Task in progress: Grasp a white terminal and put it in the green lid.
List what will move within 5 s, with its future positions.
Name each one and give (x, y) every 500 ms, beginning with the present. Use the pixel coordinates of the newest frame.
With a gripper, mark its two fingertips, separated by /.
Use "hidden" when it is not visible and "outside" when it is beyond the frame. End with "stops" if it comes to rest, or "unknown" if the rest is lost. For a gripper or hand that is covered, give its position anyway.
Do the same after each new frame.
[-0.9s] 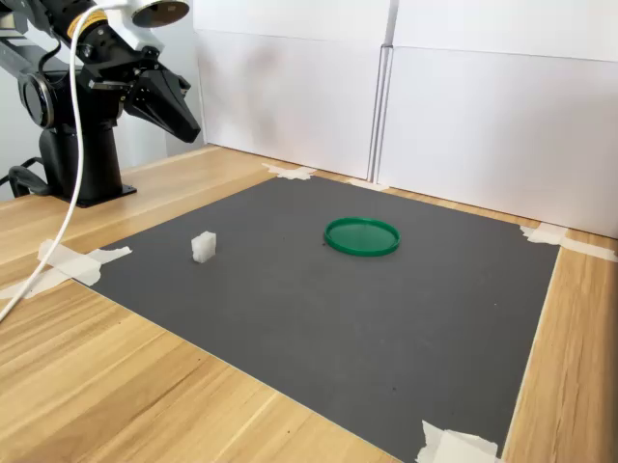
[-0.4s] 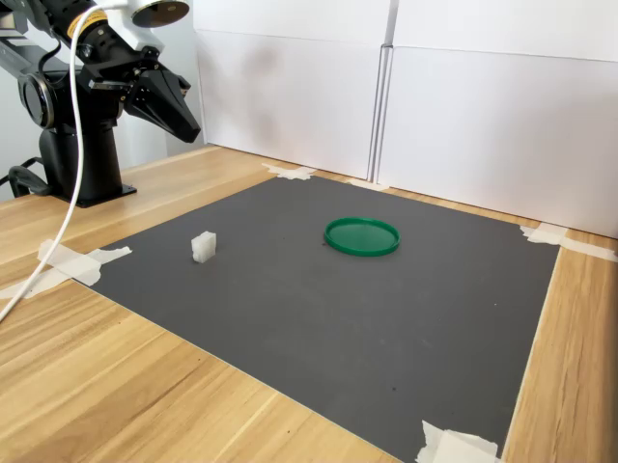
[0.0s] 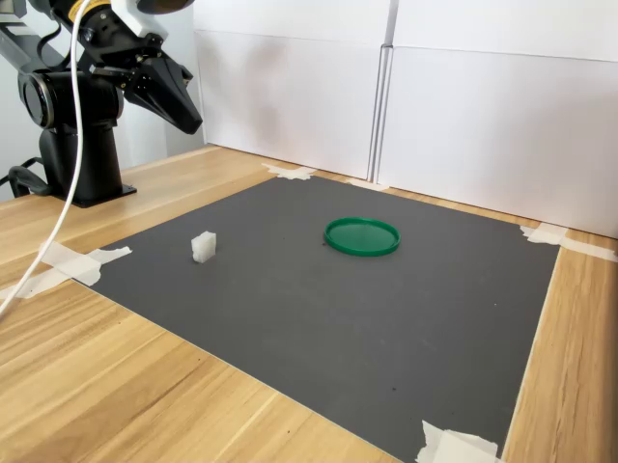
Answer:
gripper: (195, 130)/(195, 130) (217, 93)/(217, 93) (211, 79)/(211, 79) (202, 81)/(202, 81) (203, 78)/(203, 78) (218, 72)/(219, 72) (166, 121)/(180, 139) (166, 141)/(183, 164) (198, 159)/(222, 178) (194, 198)/(216, 223) (184, 227)/(210, 252)

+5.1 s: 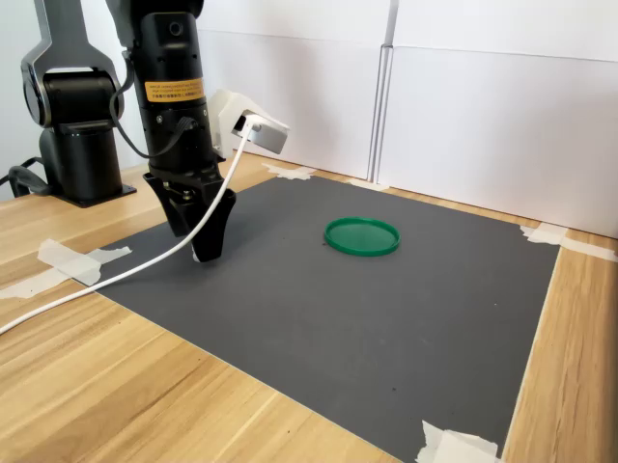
white terminal: (204, 247) (205, 248) (223, 196) (249, 152) (301, 141) (329, 162) (342, 206) (350, 232) stops
gripper: (184, 231)/(210, 258) (195, 242)/(210, 261) (197, 242)/(200, 247) (255, 140)/(258, 144) (309, 121)/(315, 123) (343, 174)/(350, 177) (353, 206)/(366, 213) (347, 208)/(372, 220) (353, 192)/(367, 198) (331, 163)/(331, 163) (293, 83)/(292, 83)

